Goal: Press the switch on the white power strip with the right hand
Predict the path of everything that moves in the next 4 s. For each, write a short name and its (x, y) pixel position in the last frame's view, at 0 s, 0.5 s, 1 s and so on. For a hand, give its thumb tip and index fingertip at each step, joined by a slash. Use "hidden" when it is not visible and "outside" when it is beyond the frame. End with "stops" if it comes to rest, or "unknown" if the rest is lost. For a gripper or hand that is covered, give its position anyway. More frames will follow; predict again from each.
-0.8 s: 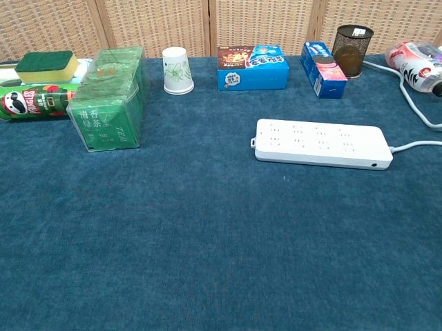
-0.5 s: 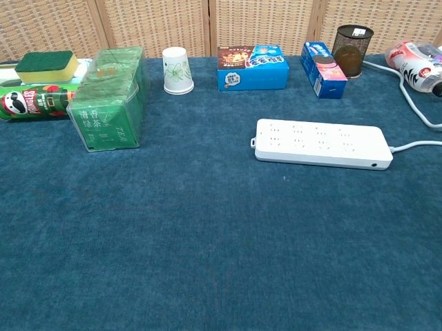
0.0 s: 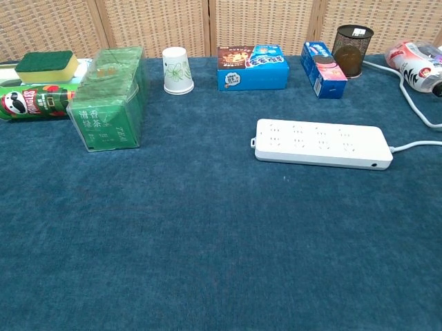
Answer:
grey five-fingered robot hand: outside (410, 126)/(385, 117) (387, 136)/(364, 129) (386, 141)/(365, 135) (386, 143)/(367, 141) (383, 143)/(367, 141) (382, 143)/(365, 142) (385, 113)/(363, 98) outside

